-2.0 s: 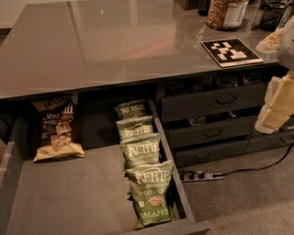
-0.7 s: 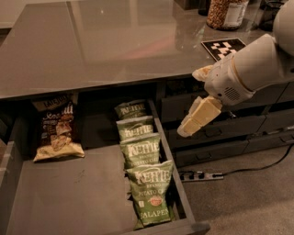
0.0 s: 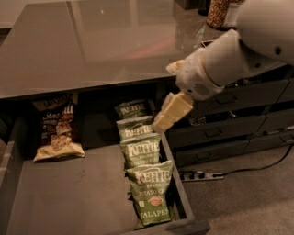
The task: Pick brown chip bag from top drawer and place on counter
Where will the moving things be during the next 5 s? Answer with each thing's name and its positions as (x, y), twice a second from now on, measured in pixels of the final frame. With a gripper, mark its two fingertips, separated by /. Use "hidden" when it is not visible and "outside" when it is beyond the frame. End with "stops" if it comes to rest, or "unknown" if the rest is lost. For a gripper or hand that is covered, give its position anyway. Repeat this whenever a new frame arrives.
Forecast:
robot gripper: (156, 129)/(168, 68) (126, 125)/(141, 64) (113, 127)/(126, 66) (93, 146)/(112, 94) (81, 159)/(105, 117) (78, 155)/(102, 115) (74, 151)/(100, 114) (72, 148)/(98, 115) (69, 141)/(96, 116) (67, 142)/(93, 116) (59, 143)/(86, 118)

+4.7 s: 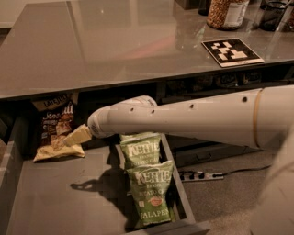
brown chip bag: (57, 128) (57, 128) (57, 128) (57, 128) (57, 128) (53, 130) (47, 132) (45, 134) (48, 134) (53, 134) (66, 137)
robot gripper: (65, 143)/(91, 117) (56, 142)/(84, 119) (49, 142)/(78, 120) (43, 141)/(73, 120) (34, 142)/(65, 122) (31, 143)/(59, 122) (34, 140)/(53, 122) (37, 137)/(49, 125) (44, 132)/(50, 126) (52, 133)/(58, 126) (68, 137)/(73, 129)

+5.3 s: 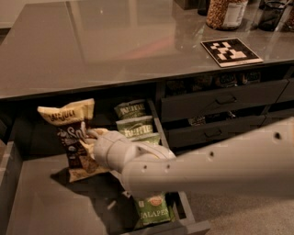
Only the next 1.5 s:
brown chip bag: (77, 139) (89, 139) (91, 135) (87, 129)
robot gripper: (81, 140)/(86, 132) (94, 141)/(99, 133) (97, 138)/(102, 129) (94, 133)/(99, 123)

